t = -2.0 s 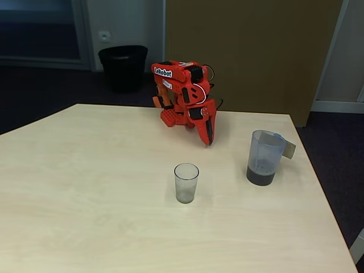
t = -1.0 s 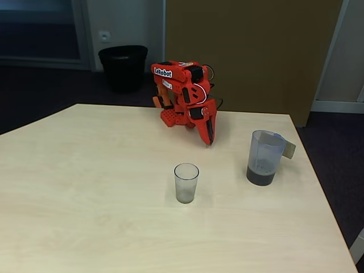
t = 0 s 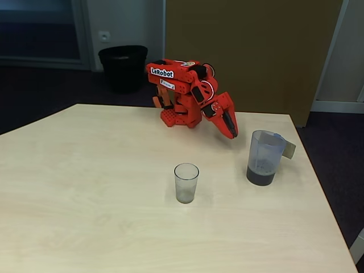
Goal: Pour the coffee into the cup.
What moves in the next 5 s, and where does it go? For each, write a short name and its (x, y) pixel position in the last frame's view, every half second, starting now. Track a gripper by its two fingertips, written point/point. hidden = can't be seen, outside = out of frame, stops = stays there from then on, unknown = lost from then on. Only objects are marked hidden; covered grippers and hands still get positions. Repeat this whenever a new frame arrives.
translucent blue pitcher: (267, 156) (267, 156) (267, 156) (267, 157) (267, 159) (266, 163) (266, 165) (266, 167) (266, 169) (264, 171) (264, 173)
gripper: (237, 137)/(237, 137) (257, 130)/(254, 133) (273, 122)/(265, 130) (278, 134)/(271, 142) (286, 138)/(280, 146) (292, 146)/(286, 154) (295, 147)/(290, 153) (294, 147)/(288, 153) (289, 153)/(283, 159) (287, 161)/(280, 166) (291, 164)/(285, 169)

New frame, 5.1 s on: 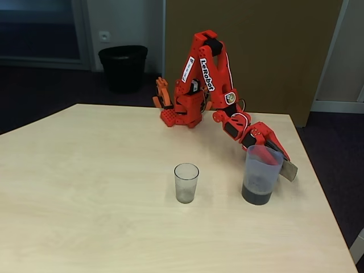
translucent blue pitcher: (264, 173) (265, 175) (259, 173) (248, 168) (241, 163) (236, 158) (232, 153) (230, 156) stops
gripper: (292, 164)/(287, 167) (287, 166)/(287, 167) (282, 171)/(282, 171) (277, 164)/(277, 164) (264, 148)/(264, 148) (261, 145)/(260, 146) (262, 139)/(262, 139) (257, 138)/(257, 138) (261, 142)/(260, 143) (260, 140)/(260, 141) (254, 138)/(254, 138)

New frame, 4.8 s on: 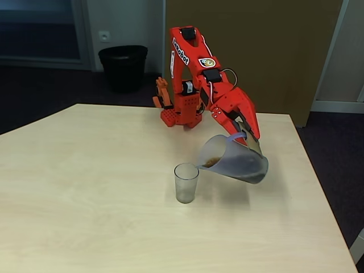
translucent blue pitcher: (234, 158) (230, 155) (229, 152) (232, 151) (234, 148) stops
gripper: (258, 140)/(257, 141) (253, 135)/(253, 135) (249, 131)/(248, 131) (248, 129)/(248, 129) (248, 123)/(248, 124) (246, 123)/(245, 123) (245, 122)/(245, 122) (245, 120)/(244, 121) stops

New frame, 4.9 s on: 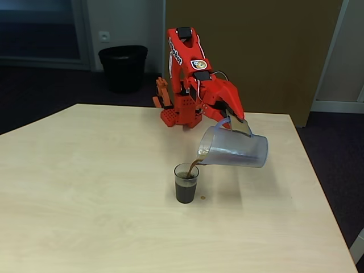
translucent blue pitcher: (233, 146) (233, 145) (224, 151) (221, 157) (237, 161) (264, 168) (279, 184) (278, 194) stops
gripper: (242, 120)/(242, 120) (242, 118)/(242, 119) (242, 128)/(242, 128) (249, 143)/(248, 144) (269, 151)/(268, 151) (297, 156)/(296, 156) (302, 175)/(302, 175) (305, 182)/(304, 183) (305, 181)/(300, 185) (300, 178)/(294, 181) (285, 162)/(281, 164)

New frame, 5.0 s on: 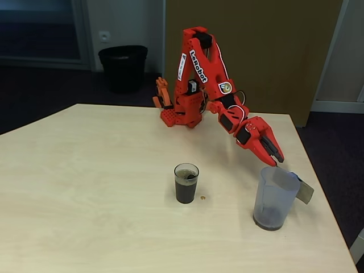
gripper: (285, 162)/(281, 164) (221, 158)/(221, 158) (185, 160)/(185, 160) (181, 151)/(181, 152) (185, 152)/(185, 152) stops

